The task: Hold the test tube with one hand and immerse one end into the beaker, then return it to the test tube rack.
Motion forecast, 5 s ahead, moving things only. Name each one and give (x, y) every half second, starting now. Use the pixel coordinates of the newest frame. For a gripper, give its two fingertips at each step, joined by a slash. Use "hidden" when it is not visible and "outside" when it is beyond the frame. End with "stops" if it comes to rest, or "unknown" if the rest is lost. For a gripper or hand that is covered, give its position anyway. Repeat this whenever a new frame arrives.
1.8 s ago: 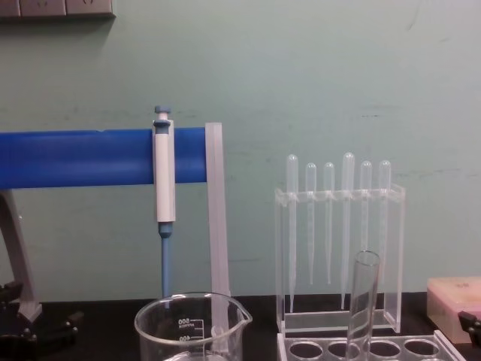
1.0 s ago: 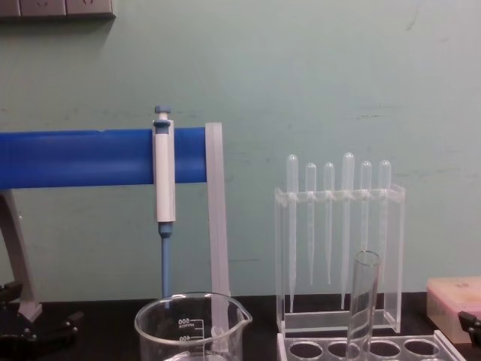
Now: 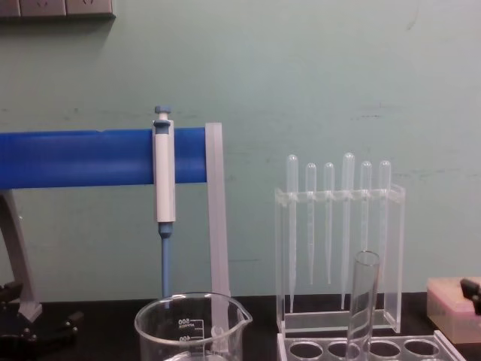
glass test tube: (360, 327) (360, 327) (360, 327) (360, 327) (360, 327) (360, 327) (361, 328) (364, 303) (360, 256) (332, 211) (286, 170)
robot's right gripper: (469, 289)/outside (479, 311)/outside outside/(434, 295) (360, 346)/(371, 273) (346, 347)/(357, 275) (346, 332)/(354, 283) (352, 314)/(355, 297) (363, 281)/(367, 267) (357, 226)/(361, 214) (338, 164)/(343, 155) (284, 117)/(290, 111)

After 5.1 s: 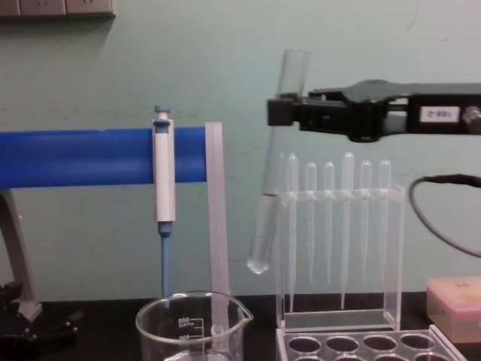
glass test tube: (277, 162) (221, 199) (200, 243) (201, 275) (202, 288) (202, 294) stops
robot's right gripper: (276, 114)/(282, 108) (203, 136)/(210, 130) (189, 198)/(196, 191) (193, 235)/(199, 226) (192, 247)/(199, 239) (193, 257)/(200, 248) stops

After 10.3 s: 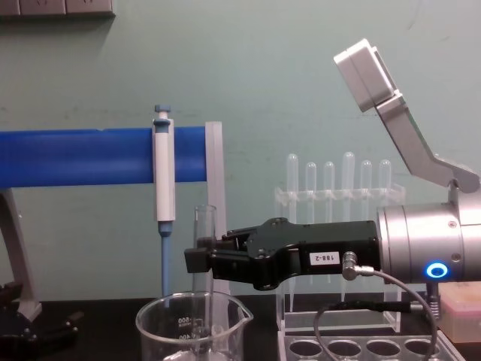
glass test tube: (202, 295) (202, 295) (202, 295) (202, 295) (202, 295) (201, 294) (198, 292) (199, 254) (211, 206) (243, 170) (301, 176)
robot's right gripper: (193, 260)/(199, 251) (193, 260)/(199, 251) (193, 260)/(199, 251) (193, 260)/(199, 251) (193, 260)/(199, 251) (193, 260)/(199, 251) (189, 257)/(196, 248) (183, 211)/(189, 202) (197, 158)/(203, 151) (231, 116)/(237, 110) (297, 127)/(302, 120)

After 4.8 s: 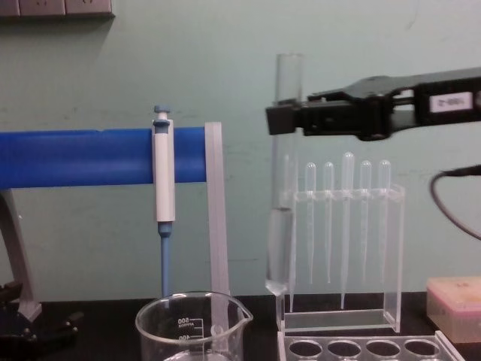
glass test tube: (283, 174) (320, 178) (326, 179) (331, 188) (343, 209) (360, 231) (370, 250) (368, 262) (367, 275) (368, 287) (370, 298)
robot's right gripper: (275, 123)/(281, 117) (314, 124)/(319, 118) (319, 126)/(324, 119) (322, 134)/(327, 127) (335, 151)/(340, 143) (350, 188)/(355, 178) (366, 210)/(371, 199) (362, 218)/(367, 207) (361, 234)/(366, 222) (362, 248)/(367, 237) (364, 264)/(369, 253)

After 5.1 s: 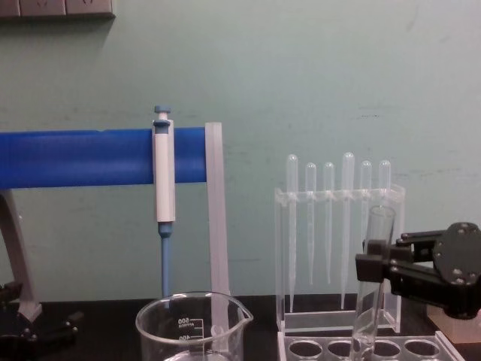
glass test tube: (370, 300) (367, 308) (361, 317) (358, 322) (358, 322) (365, 327) stops
robot's right gripper: (363, 267)/(368, 256) (360, 280)/(365, 268) (354, 292)/(359, 280) (351, 301)/(357, 288) (352, 300)/(357, 288) (345, 308)/(358, 280) (338, 299)/(361, 246) (352, 222)/(382, 172) (414, 206)/(466, 173) (442, 268)/outside (436, 272)/outside

